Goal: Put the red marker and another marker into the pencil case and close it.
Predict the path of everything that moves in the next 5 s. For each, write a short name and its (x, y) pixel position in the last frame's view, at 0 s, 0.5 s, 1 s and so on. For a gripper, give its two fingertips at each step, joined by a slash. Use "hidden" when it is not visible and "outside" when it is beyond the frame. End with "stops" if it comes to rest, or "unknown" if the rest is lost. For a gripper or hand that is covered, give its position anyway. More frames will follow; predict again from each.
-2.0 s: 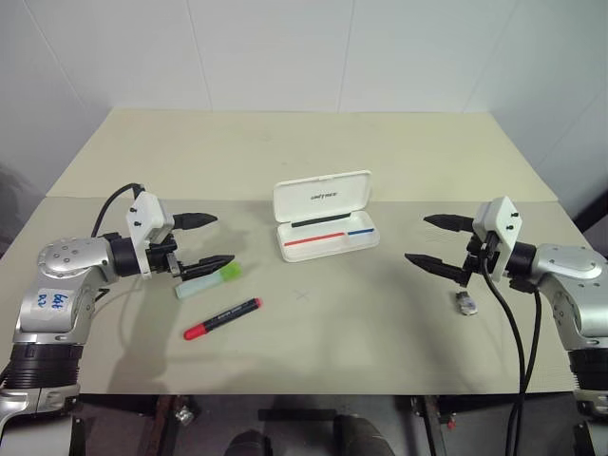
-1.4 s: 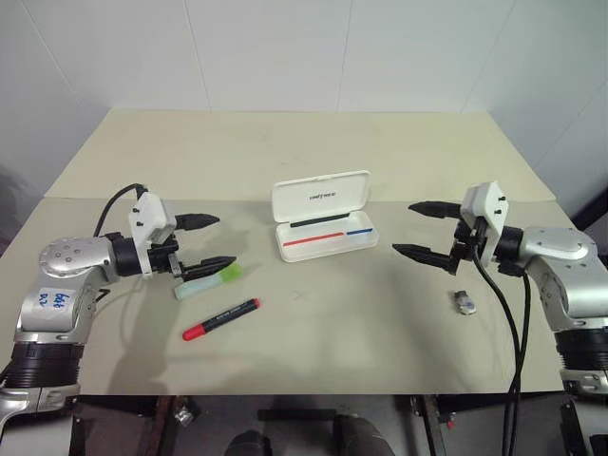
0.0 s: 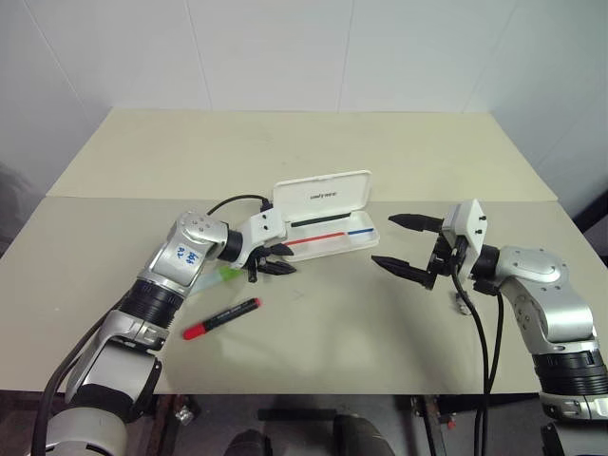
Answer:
white pencil case: (326, 217) (326, 216) (328, 216) (332, 220) (347, 256) (349, 268) stops
left gripper: (295, 254)/(296, 271) (299, 250)/(301, 265) (302, 254)/(304, 261) (299, 259)/(301, 267) (310, 293)/(311, 301) (312, 303)/(312, 313) (296, 285)/(296, 311) (274, 265)/(276, 306) (241, 266)/(248, 311) (228, 281)/(237, 323) (224, 292)/(235, 330)
right gripper: (388, 218)/(371, 256) (395, 225)/(380, 265) (402, 223)/(389, 265) (401, 219)/(389, 262) (406, 232)/(395, 275) (413, 237)/(401, 280) (407, 236)/(396, 280) (399, 234)/(391, 279) (391, 233)/(385, 281) (381, 239)/(378, 289) (374, 245)/(372, 296)

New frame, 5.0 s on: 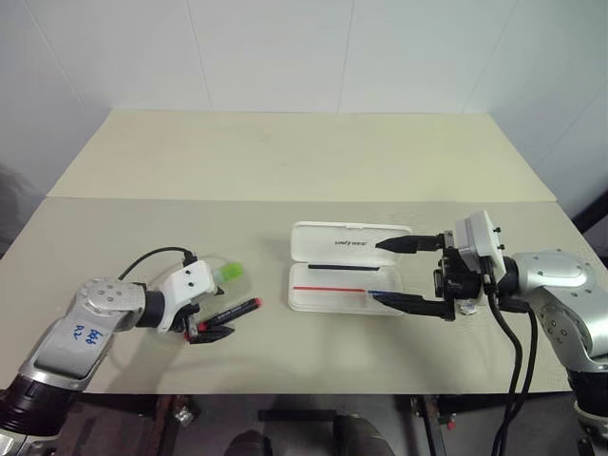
red and black marker: (222, 319) (223, 317) (226, 308) (271, 274) (318, 276) (325, 278) stops
green highlighter: (209, 280) (209, 280) (209, 280) (209, 280) (209, 280) hidden hidden hidden (209, 280) (211, 279) (225, 276)
left gripper: (224, 292)/(235, 330) (232, 300)/(241, 326) (235, 298)/(239, 311) (280, 264)/(283, 278) (325, 271)/(327, 282) (336, 269)/(337, 291) (338, 264)/(341, 305) (298, 265)/(302, 308) (221, 256)/(229, 296) (202, 261)/(210, 294) (224, 263)/(230, 286)
right gripper: (374, 245)/(372, 296) (375, 242)/(370, 293) (372, 239)/(370, 294) (404, 245)/(395, 288) (422, 255)/(407, 296) (414, 249)/(398, 292) (405, 245)/(390, 290) (395, 239)/(382, 285) (383, 232)/(373, 281) (371, 229)/(366, 285) (375, 232)/(370, 288)

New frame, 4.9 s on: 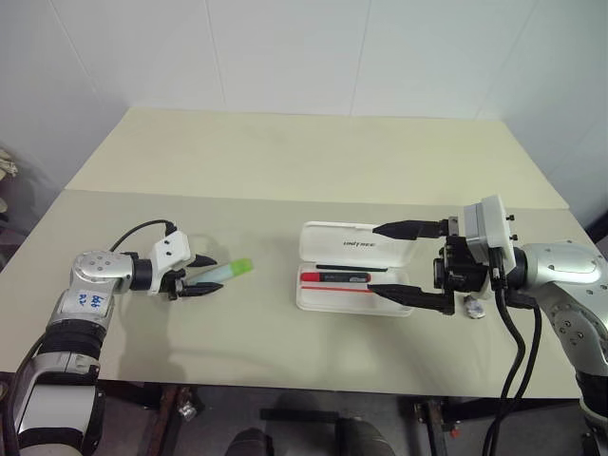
green highlighter: (219, 276) (253, 279) (288, 283) (323, 289) (327, 291) (330, 294) stops
left gripper: (218, 262)/(223, 285) (250, 267)/(256, 289) (283, 271)/(288, 292) (316, 277)/(322, 298) (327, 273)/(331, 303) (338, 268)/(340, 309) (321, 260)/(322, 308) (282, 235)/(280, 284) (279, 239)/(276, 288) (277, 242)/(276, 292) (273, 241)/(272, 293)
right gripper: (372, 231)/(368, 287) (385, 238)/(377, 291) (397, 245)/(387, 294) (408, 250)/(396, 298) (409, 249)/(394, 294) (410, 248)/(392, 290) (436, 255)/(408, 284) (457, 283)/(446, 290) (455, 291)/(452, 295) (450, 296)/(444, 301) (453, 294)/(450, 300)

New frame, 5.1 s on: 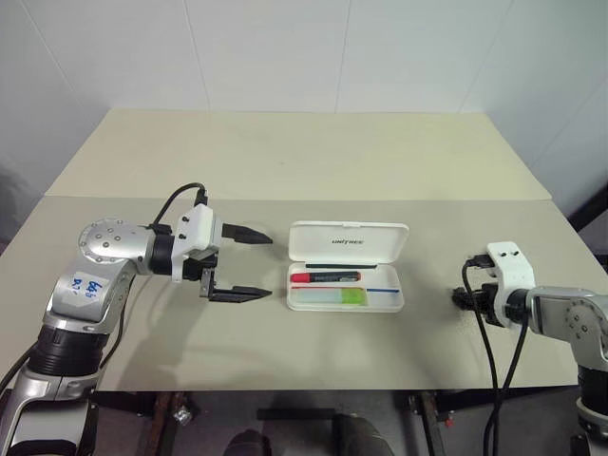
white pencil case: (349, 268) (349, 268) (349, 268) (349, 268) (349, 268) (349, 268) (349, 268) (349, 268) (349, 268) (349, 283) (350, 286)
small grey eraser: (462, 299) (438, 284) (401, 279) (384, 294) stops
left gripper: (273, 241)/(272, 293) (270, 243)/(269, 294) (270, 248)/(268, 300) (272, 258)/(270, 310) (271, 257)/(270, 308) (251, 242)/(255, 290) (238, 235)/(243, 270) (242, 238)/(243, 242) (289, 223)/(289, 227) (306, 248)/(306, 252) (314, 273)/(315, 277)
right gripper: (454, 293)/(452, 299) (431, 278)/(429, 285) (396, 274)/(395, 283) (380, 288)/(379, 299) (372, 268)/(377, 305) (391, 237)/(389, 285) (416, 247)/(415, 295) (418, 244)/(416, 293) (409, 236)/(405, 280) (408, 236)/(401, 278) (403, 239)/(394, 281)

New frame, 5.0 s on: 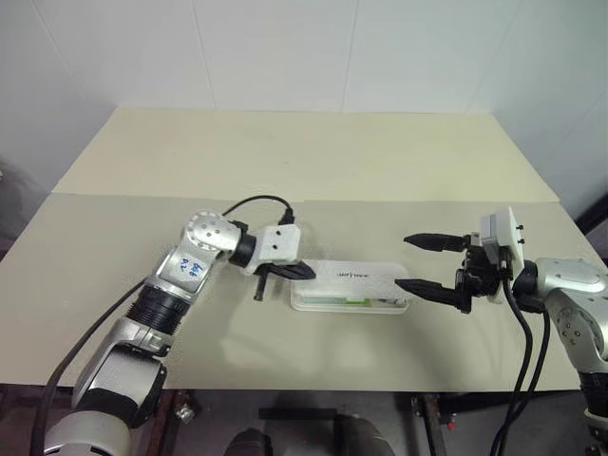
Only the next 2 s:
left gripper: (314, 273)/(315, 277) (315, 285)/(316, 290) (314, 288)/(314, 293) (272, 242)/(273, 260) (233, 227)/(242, 268)
right gripper: (403, 239)/(394, 281) (407, 239)/(395, 280) (406, 236)/(393, 276) (404, 231)/(393, 271) (412, 227)/(404, 269)

